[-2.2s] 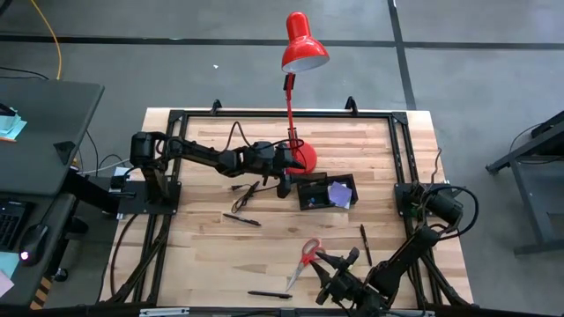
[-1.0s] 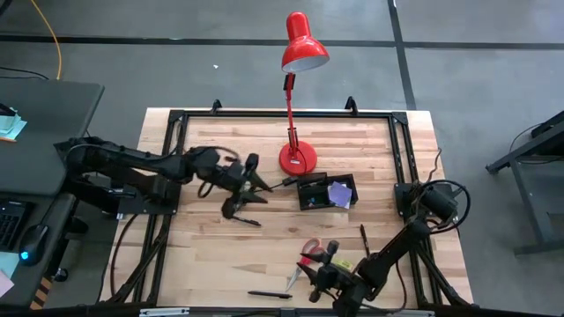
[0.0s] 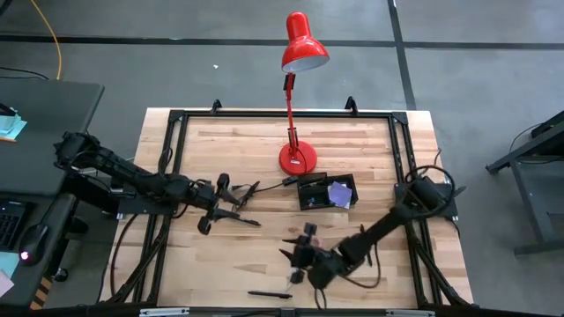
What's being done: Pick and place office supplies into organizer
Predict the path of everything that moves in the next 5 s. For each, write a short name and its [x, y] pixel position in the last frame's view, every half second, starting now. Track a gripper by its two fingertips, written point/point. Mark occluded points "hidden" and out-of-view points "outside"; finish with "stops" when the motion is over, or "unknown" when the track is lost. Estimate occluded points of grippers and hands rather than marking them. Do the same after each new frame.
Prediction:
black pen: [241, 219] [241, 219] [241, 219] [241, 219] [241, 219] [241, 218] [253, 227] [263, 237] [261, 237] [254, 235] [253, 234]
robot's left gripper: [244, 206]/[240, 215] [241, 213]/[237, 222] [241, 214]/[237, 222] [241, 213]/[237, 222] [241, 214]/[236, 222] [241, 214]/[236, 223] [241, 215]/[237, 223] [240, 218]/[237, 226] [243, 221]/[240, 229] [244, 225]/[242, 232] [244, 227]/[242, 234]
robot's right gripper: [279, 248]/[281, 240] [266, 232]/[268, 224] [259, 224]/[260, 217] [253, 226]/[254, 219] [251, 225]/[253, 218] [253, 221]/[253, 220] [261, 232]/[261, 231] [275, 241]/[275, 241] [274, 238]/[275, 238] stops

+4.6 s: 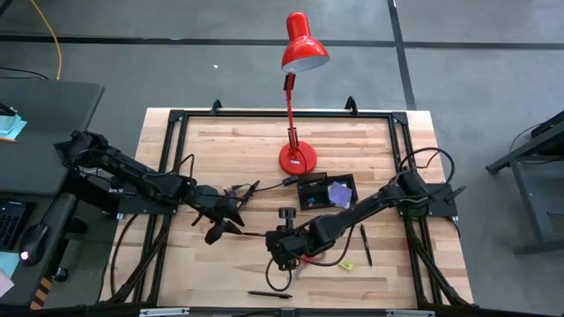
robot's left gripper: [244, 226]/[242, 234] [245, 227]/[243, 234] [246, 231]/[244, 238] [246, 235]/[245, 238] [247, 234]/[246, 235] [251, 227]/[250, 228] [248, 233]/[248, 234] [245, 239]/[244, 240] stops
robot's right gripper: [272, 235]/[272, 235] [272, 235]/[272, 235] [271, 234]/[271, 234] [268, 234]/[268, 234] [268, 236]/[268, 231] [278, 246]/[279, 235] [286, 258]/[290, 248] [263, 259]/[267, 244] [258, 251]/[262, 236] [254, 250]/[256, 239] [255, 249]/[256, 247]

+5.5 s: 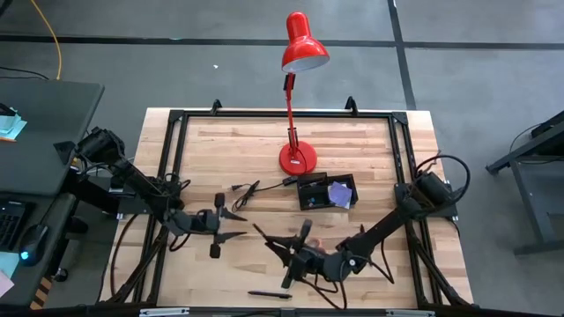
black pen: [264, 235] [284, 205] [290, 203] [288, 214] [299, 203] [307, 191] [315, 180] stops
robot's left gripper: [247, 221]/[247, 232] [247, 218]/[247, 232] [247, 219]/[247, 232] [247, 219]/[247, 232] [247, 219]/[247, 232] [247, 219]/[247, 233] [247, 219]/[247, 233] [247, 219]/[247, 233] [247, 219]/[247, 233] [246, 236]/[242, 249] [251, 248]/[247, 261]
robot's right gripper: [267, 241]/[267, 239] [287, 213]/[288, 212] [274, 203]/[276, 201] [283, 208]/[284, 206] [290, 205]/[291, 204] [315, 190]/[316, 189] [318, 174]/[319, 173] [317, 175]/[318, 174] [306, 183]/[313, 173] [305, 201]/[312, 189] [311, 216]/[317, 203]

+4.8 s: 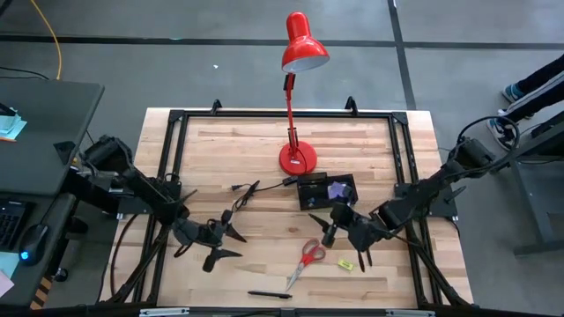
long black pen: [270, 294] [270, 294] [270, 294] [270, 293] [271, 289] [272, 283] [273, 268] [274, 254] [279, 243] [287, 241] [288, 244]
robot's left gripper: [246, 242]/[243, 255] [253, 277]/[247, 290] [258, 281]/[255, 295] [259, 285]/[256, 298] [261, 283]/[260, 291] [262, 281]/[261, 282] [264, 277]/[264, 278] [266, 263]/[266, 264] [268, 242]/[268, 242] [275, 242]/[275, 243] [276, 245]/[276, 246]
robot's right gripper: [308, 213]/[314, 200] [313, 214]/[320, 202] [313, 214]/[320, 202] [314, 214]/[320, 202] [313, 216]/[319, 203] [313, 215]/[319, 203] [311, 213]/[319, 201] [311, 218]/[318, 206] [317, 243]/[321, 229] [310, 259]/[311, 243] [301, 253]/[301, 236]

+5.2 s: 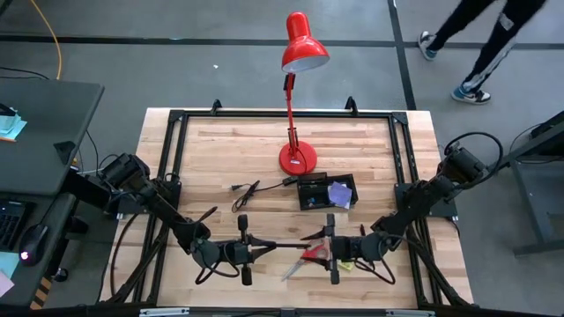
long black pen: [288, 246] [288, 244] [287, 243] [291, 232] [300, 215] [312, 188] [321, 166] [312, 177] [304, 181] [302, 184] [300, 186]
robot's left gripper: [276, 245]/[276, 246] [276, 245]/[276, 246] [276, 245]/[276, 247] [269, 228]/[272, 239] [253, 236]/[249, 252] [232, 221]/[225, 235] [232, 221]/[224, 236] [234, 221]/[227, 235] [235, 221]/[227, 236] [237, 218]/[231, 232] [237, 217]/[231, 232]
robot's right gripper: [301, 257]/[300, 240] [300, 253]/[300, 244] [300, 248]/[300, 246] [303, 239]/[303, 237] [310, 225]/[310, 224] [320, 187]/[321, 185] [321, 164]/[322, 163] [319, 171]/[320, 170] [312, 175]/[319, 166] [307, 183]/[315, 173] [298, 196]/[303, 185]

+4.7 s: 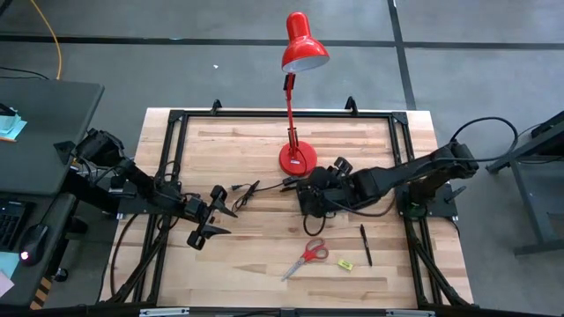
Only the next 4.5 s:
robot's left gripper: [237, 217]/[231, 232] [237, 218]/[231, 233] [238, 219]/[232, 234] [245, 207]/[243, 221] [252, 206]/[251, 219] [268, 194]/[268, 206] [280, 184]/[281, 196] [279, 181]/[281, 193] [279, 179]/[281, 190] [279, 186]/[279, 197]
robot's right gripper: [308, 185]/[316, 175] [293, 203]/[295, 192] [284, 192]/[284, 182] [277, 212]/[274, 202] [313, 257]/[310, 244] [335, 259]/[333, 245] [349, 251]/[345, 238] [341, 229]/[341, 215] stops

